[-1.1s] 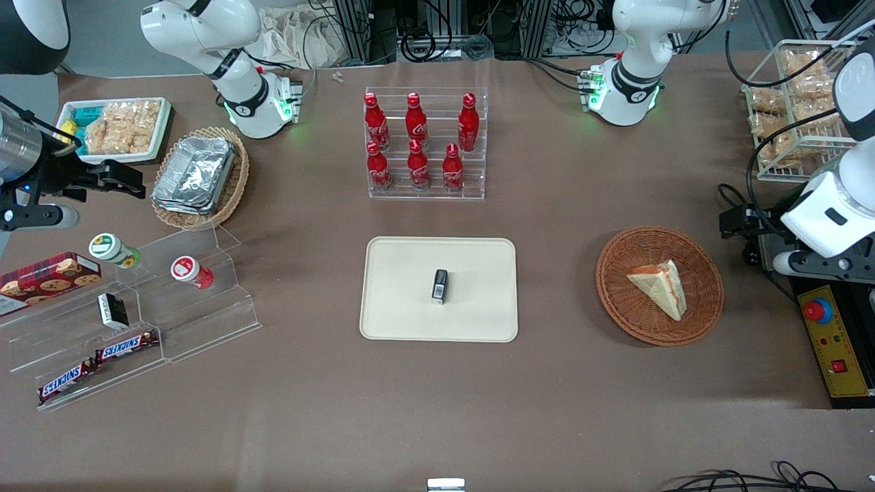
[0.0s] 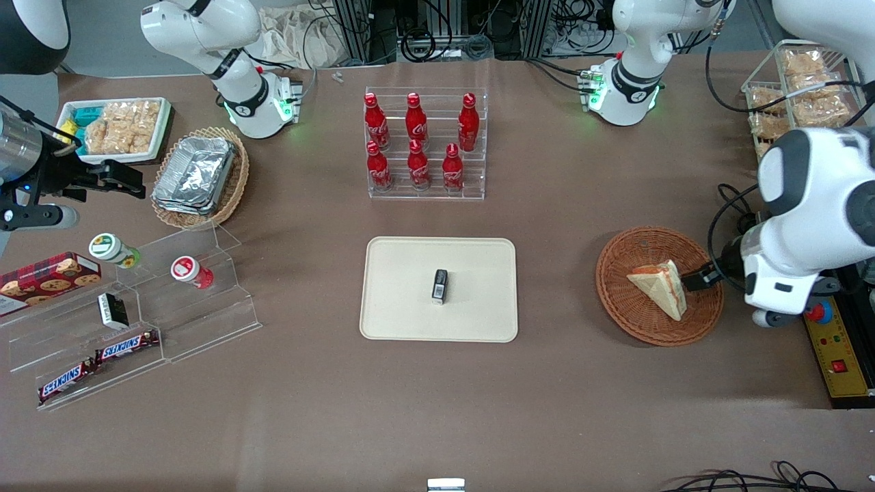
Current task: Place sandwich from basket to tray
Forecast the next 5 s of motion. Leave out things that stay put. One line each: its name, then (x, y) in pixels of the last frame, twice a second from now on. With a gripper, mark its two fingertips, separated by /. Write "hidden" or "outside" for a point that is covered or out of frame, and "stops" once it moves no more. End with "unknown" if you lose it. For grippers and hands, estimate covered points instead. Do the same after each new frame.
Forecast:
triangular sandwich: (660, 287) (660, 287) (660, 287) (661, 286) (667, 286) (666, 276) (601, 266) (525, 272) hidden (500, 290) (500, 290)
gripper: (692, 286)/(730, 263) (667, 291)/(696, 265) (661, 289)/(688, 263) (661, 291)/(684, 265) (668, 291)/(677, 279) (677, 277)/(683, 271) (604, 254)/(611, 250) (519, 270)/(526, 268) (501, 278)/(507, 277) (493, 285)/(508, 283) (488, 298)/(526, 292)

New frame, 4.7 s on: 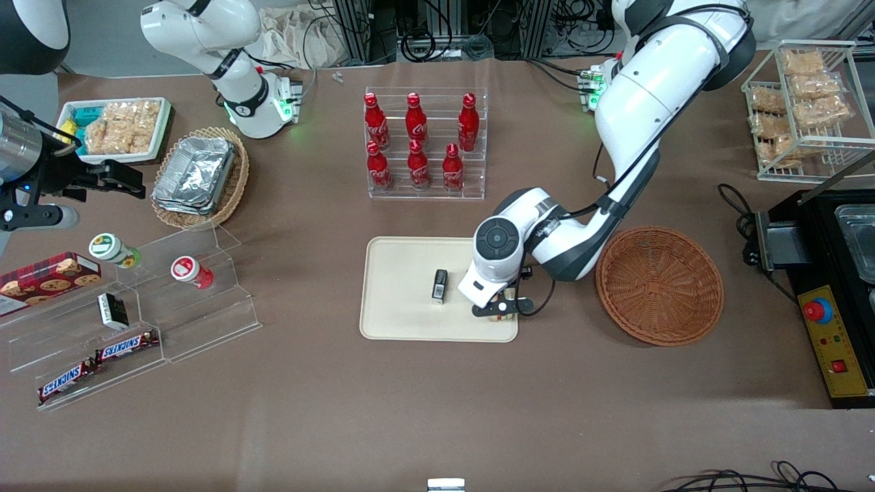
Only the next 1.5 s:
gripper: (488, 288)/(513, 285) (504, 298)/(544, 289) (586, 277)/(633, 265) (673, 249)/(724, 248)

